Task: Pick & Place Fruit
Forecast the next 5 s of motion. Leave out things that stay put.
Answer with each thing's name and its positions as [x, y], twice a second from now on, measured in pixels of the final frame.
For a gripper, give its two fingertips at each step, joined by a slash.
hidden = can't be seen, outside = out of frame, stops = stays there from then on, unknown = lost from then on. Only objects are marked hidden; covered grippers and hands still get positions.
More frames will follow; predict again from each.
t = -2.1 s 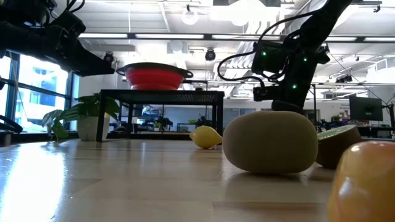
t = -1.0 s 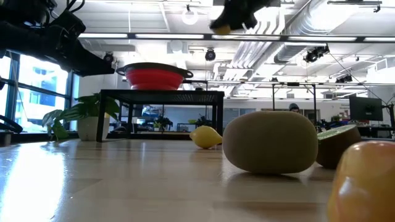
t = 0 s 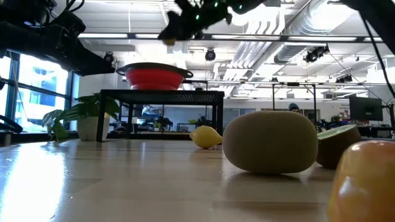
robot's right gripper: [160, 36]/[166, 38] [160, 65]/[166, 66] [166, 60]/[175, 60] [189, 40]/[190, 41] [189, 47]/[189, 47] [237, 47]/[237, 47] [251, 42]/[251, 42] [250, 40]/[250, 40] [251, 45]/[251, 45] stops

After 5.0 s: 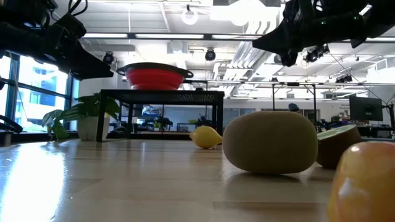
robot's right gripper: [252, 44]/[252, 44] [254, 56]/[254, 56] [287, 74]/[287, 74] [303, 90]/[303, 90] [311, 107]/[304, 109] [317, 129]/[310, 129] stops

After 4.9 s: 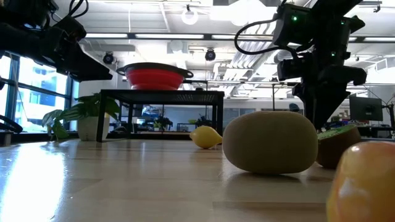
small red pear: hidden hidden hidden hidden hidden hidden [248, 73] [206, 33] [170, 28] [163, 49] hidden
robot's right gripper: [314, 130]/[308, 130] [313, 130]/[308, 129] [315, 130]/[309, 130] [314, 130]/[312, 130] [314, 130]/[314, 130] [297, 120]/[297, 120] [261, 74]/[261, 74] [212, 21]/[212, 21] [179, 22]/[180, 22] [171, 42]/[171, 42] [179, 66]/[179, 66]

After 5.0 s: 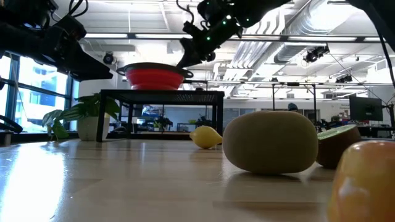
robot's right gripper: [179, 66]/[179, 66] [176, 63]/[178, 63] [186, 47]/[188, 47] [221, 32]/[221, 32] [238, 56]/[238, 56] [256, 73]/[256, 73] [313, 97]/[313, 97] [339, 95]/[339, 95] [336, 95]/[333, 98] [338, 94]/[329, 99] [341, 116]/[333, 119]

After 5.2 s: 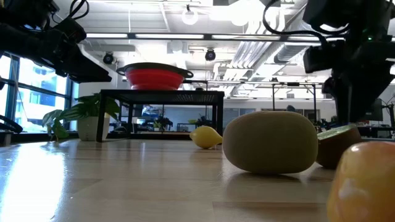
small red-orange pear: hidden hidden hidden hidden hidden hidden hidden hidden [322, 122] [304, 105] [278, 81]
robot's right gripper: [351, 123]/[341, 126] [347, 131]/[338, 134] [346, 132]/[340, 133] [346, 132]/[343, 133] [343, 131]/[341, 132] [341, 130]/[340, 130] [342, 130]/[342, 130] [332, 122]/[332, 122] [317, 109]/[317, 109] [301, 95]/[301, 95] [280, 70]/[280, 70]

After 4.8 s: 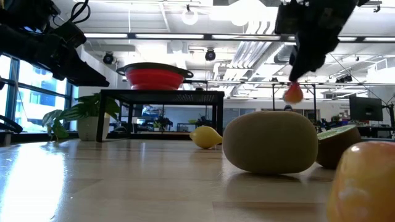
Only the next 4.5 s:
small red-orange pear: [293, 94] [256, 61] [223, 40] [193, 29] [164, 26] [165, 52] [171, 64] [173, 64] hidden hidden
robot's right gripper: [290, 81]/[290, 81] [258, 49]/[258, 49] [231, 20]/[231, 20] [203, 21]/[203, 21] [171, 16]/[171, 16] [173, 44]/[173, 44] [178, 56]/[178, 56] [177, 54]/[177, 54] [176, 69]/[176, 69] [174, 65]/[176, 65]

